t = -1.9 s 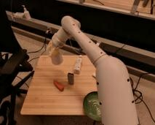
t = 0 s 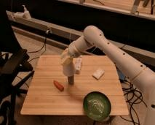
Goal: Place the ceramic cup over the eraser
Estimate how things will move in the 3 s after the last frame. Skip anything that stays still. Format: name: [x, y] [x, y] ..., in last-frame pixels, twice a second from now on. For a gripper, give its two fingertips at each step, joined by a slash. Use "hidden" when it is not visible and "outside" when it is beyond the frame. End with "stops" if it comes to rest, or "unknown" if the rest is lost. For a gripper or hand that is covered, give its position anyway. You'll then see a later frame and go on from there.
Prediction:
white ceramic cup: [69, 68] [66, 66] [66, 66] [66, 68] [70, 71] stops
robot's right gripper: [63, 61]/[63, 60] [60, 63]/[60, 57] [60, 62]/[60, 56] [61, 59]/[61, 58] [66, 62]/[66, 61] [67, 63]/[67, 61] [66, 67]/[67, 58]

